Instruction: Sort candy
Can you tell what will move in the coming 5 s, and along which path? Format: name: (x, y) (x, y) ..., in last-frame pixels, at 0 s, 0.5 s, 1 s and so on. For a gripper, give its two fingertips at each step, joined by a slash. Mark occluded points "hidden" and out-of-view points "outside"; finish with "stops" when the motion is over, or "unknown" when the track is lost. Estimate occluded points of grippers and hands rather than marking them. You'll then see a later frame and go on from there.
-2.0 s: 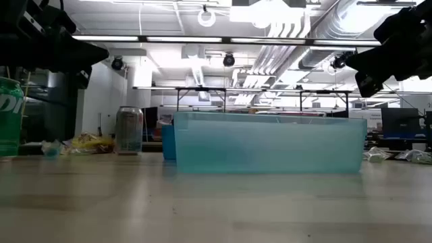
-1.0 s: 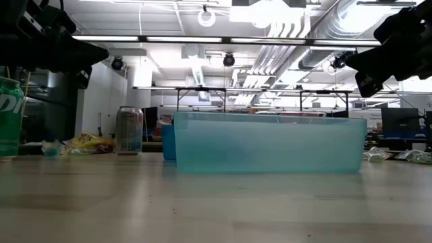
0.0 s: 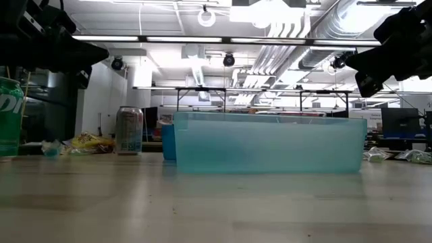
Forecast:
robot's left gripper: (109, 57)/(109, 57) (109, 57)/(109, 57) (109, 57)/(109, 57) (110, 48)/(110, 48) (95, 2)/(95, 2) (114, 50)/(119, 46) (106, 95)/(114, 94) (86, 92)/(95, 93) (64, 125)/(73, 125) (68, 143)/(76, 146) (71, 152)/(76, 155)

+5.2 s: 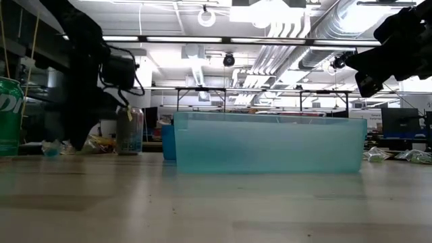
pale green wrapped candy: (78, 148) (125, 102) (172, 56) (188, 67) (196, 88) hidden hidden hidden hidden hidden hidden
robot's left gripper: (76, 148)/(77, 148) (109, 82)/(109, 82) (174, 46)/(174, 46) (194, 68)/(194, 68) (191, 82)/(195, 78) (178, 47)/(183, 34) (167, 8)/outside (166, 13)/outside (167, 8)/outside outside outside
robot's right gripper: (346, 63)/(346, 63) (346, 63)/(346, 63) (346, 63)/(346, 63) (346, 63)/(346, 63) (346, 63)/(346, 63) (346, 63)/(346, 63) (333, 33)/(333, 33) (340, 13)/(340, 13) (327, 16)/(331, 24) (311, 21)/(318, 31) (345, 78)/(358, 82)

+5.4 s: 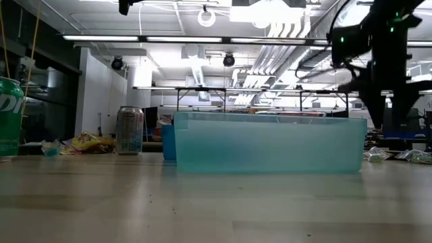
pale green wrapped candy: (377, 155) (374, 144) (371, 133) (310, 112) (233, 90) hidden hidden hidden hidden hidden hidden
robot's left gripper: outside outside outside outside outside outside outside (162, 5)/outside (89, 74)/(96, 72) (44, 122)/(45, 125) (61, 131)/(60, 135)
robot's right gripper: (379, 130)/(395, 130) (373, 153)/(391, 154) (370, 146)/(372, 146) (305, 69)/(305, 69) (225, 82)/(225, 83) (208, 91)/(214, 98) (214, 59)/(219, 72) (262, 41)/(265, 52) (270, 47)/(274, 57) (267, 48)/(272, 58) (263, 51)/(268, 60)

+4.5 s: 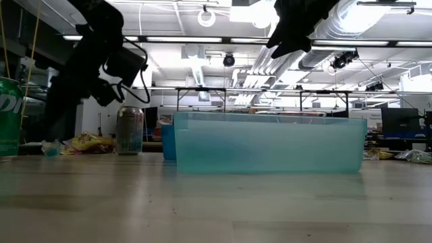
teal wrapped candy: (51, 149) (51, 149) (51, 150) (94, 127) (149, 99) (186, 91) (194, 103) hidden hidden hidden hidden
robot's left gripper: (44, 122)/(45, 125) (61, 131)/(60, 135) (50, 141)/(47, 147) (59, 135)/(58, 135) (159, 61)/(159, 61) (192, 93)/(192, 93) (191, 98)/(196, 94) (188, 32)/(193, 19) (172, 9)/outside (163, 4)/outside (163, 3)/outside
robot's right gripper: (267, 48)/(272, 58) (263, 51)/(268, 60) (263, 50)/(268, 60) (263, 50)/(268, 60) (253, 27)/(257, 40) (260, 34)/(264, 46) (264, 37)/(267, 49) (290, 68)/(302, 74) (312, 119)/(326, 120) (320, 139)/(336, 138) (328, 142)/(333, 142)

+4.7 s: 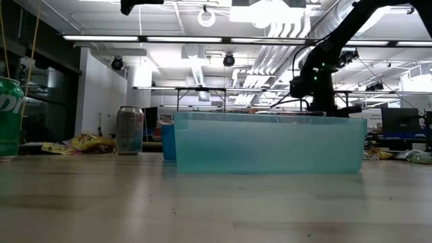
robot's right gripper: (322, 143)/(337, 141) (331, 142)/(332, 142) (301, 94)/(301, 94) (229, 75)/(229, 75) (211, 101)/(211, 102) (239, 88)/(242, 93) (298, 101)/(298, 106) (300, 126)/(294, 129) (303, 140)/(297, 141) (303, 146)/(297, 146) (300, 147)/(297, 147)

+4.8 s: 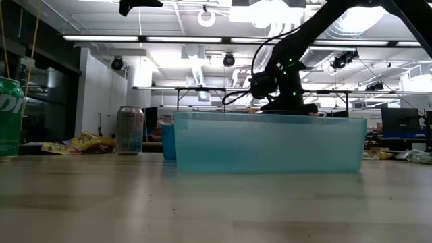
red wrapped candy: hidden hidden hidden hidden hidden hidden hidden hidden hidden (257, 67) (243, 69)
robot's left gripper: (162, 6)/outside (162, 8)/outside (161, 8)/outside (161, 9)/outside (161, 9)/outside (161, 9)/outside (160, 10)/outside (160, 10)/outside (160, 10)/outside (160, 10)/outside (172, 10)/outside
robot's right gripper: (300, 147)/(297, 147) (302, 147)/(299, 146) (300, 143)/(300, 143) (286, 114)/(286, 114) (308, 133)/(304, 133) (308, 145)/(301, 145) (305, 147)/(301, 147) (308, 154)/(306, 153) (273, 109)/(273, 109) (253, 65)/(253, 65) (247, 41)/(247, 41)

